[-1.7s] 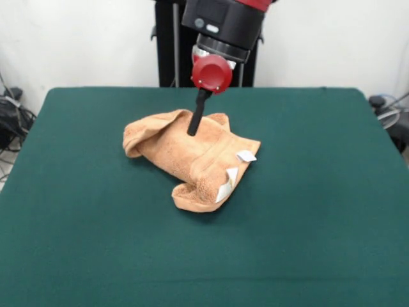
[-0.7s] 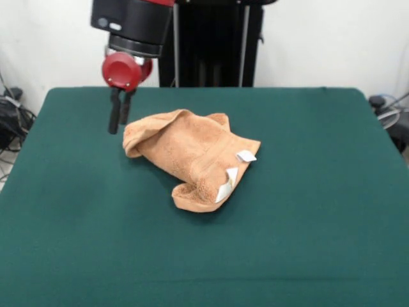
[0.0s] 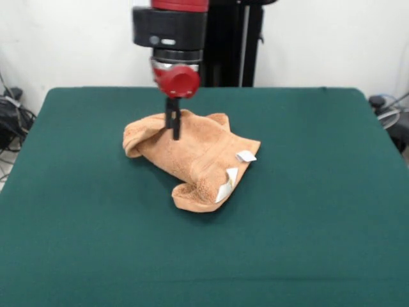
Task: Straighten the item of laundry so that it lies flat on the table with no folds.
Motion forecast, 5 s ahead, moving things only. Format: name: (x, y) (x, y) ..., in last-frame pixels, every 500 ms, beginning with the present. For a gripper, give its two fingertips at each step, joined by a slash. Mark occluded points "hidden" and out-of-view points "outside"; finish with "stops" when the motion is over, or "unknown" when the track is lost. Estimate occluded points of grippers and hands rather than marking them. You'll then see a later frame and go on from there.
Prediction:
red robot gripper with black fingers: (176, 139)/(169, 128) (215, 132)/(203, 121) (232, 120)/(214, 106) (236, 115)/(215, 102) (240, 108)/(218, 95) (245, 104)/(223, 90) (265, 113)/(242, 100) (274, 123)/(266, 111) (241, 123)/(257, 115) (200, 118)/(232, 116) (177, 108)/(216, 114)

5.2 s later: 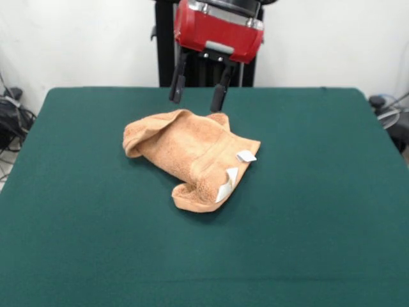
red robot gripper with black fingers: (174, 102)/(215, 111) (171, 87)/(209, 101) (126, 77)/(159, 95) (85, 77)/(115, 96) (86, 83)/(113, 100) (118, 95)/(144, 110) (140, 105)/(165, 118) (151, 123)/(176, 135) (156, 131)/(181, 142) (150, 131)/(174, 143) (133, 127)/(157, 139)

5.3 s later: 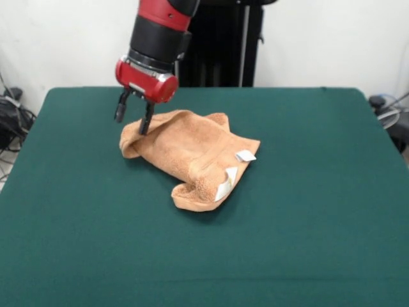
red robot gripper with black fingers: (118, 122)/(142, 134) (121, 124)/(135, 131) (125, 124)/(133, 128) (132, 117)/(142, 121) (128, 102)/(150, 112) (130, 98)/(156, 110) (142, 106)/(168, 118) (155, 115)/(180, 126) (161, 120)/(185, 130) (150, 118)/(172, 129) (145, 119)/(168, 131)

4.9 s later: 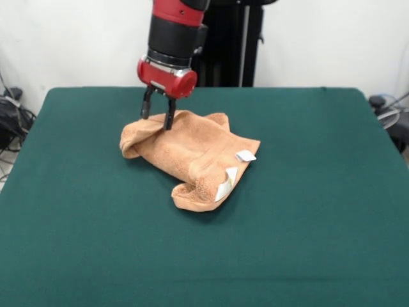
orange towel: (192, 154) (193, 154) (194, 153) (194, 155) (196, 157) (196, 158) (194, 157) (196, 155) (200, 150) (207, 145) (219, 137)
red robot gripper with black fingers: (144, 118)/(167, 129) (150, 125)/(171, 136) (158, 132)/(166, 137) (157, 133)/(165, 138) (160, 132)/(167, 137) (155, 130)/(163, 135) (149, 122)/(157, 127) (156, 111)/(164, 116) (169, 95)/(178, 100) (186, 76)/(193, 81) (204, 58)/(211, 62)

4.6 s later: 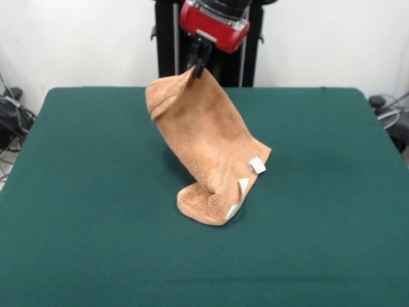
orange towel: (208, 143) (222, 135) (239, 126) (254, 124) (264, 124) (279, 122) (294, 117) (304, 118) (316, 125) (309, 125) (299, 125)
red robot gripper with black fingers: (189, 72)/(196, 77) (207, 54)/(214, 59) (235, 39)/(242, 44) (265, 35)/(273, 41) (290, 40)/(297, 46) (309, 35)/(316, 42) (316, 21)/(324, 28) (324, 16)/(332, 22) (342, 25)/(347, 33) (338, 35)/(343, 43) (327, 44)/(329, 51)

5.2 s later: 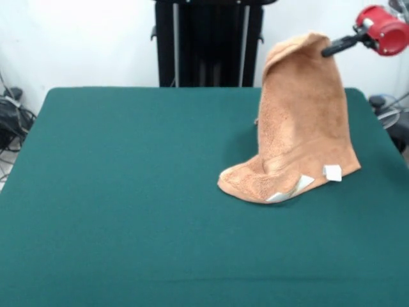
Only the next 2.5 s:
orange towel: (297, 126) (297, 123) (300, 133) (306, 137) (309, 137) (311, 138)
red robot gripper with black fingers: (321, 47)/(323, 54) (325, 38)/(327, 43) (349, 82)/(351, 87) (365, 103)/(367, 107) (372, 103)/(375, 107) (374, 107)/(377, 112)

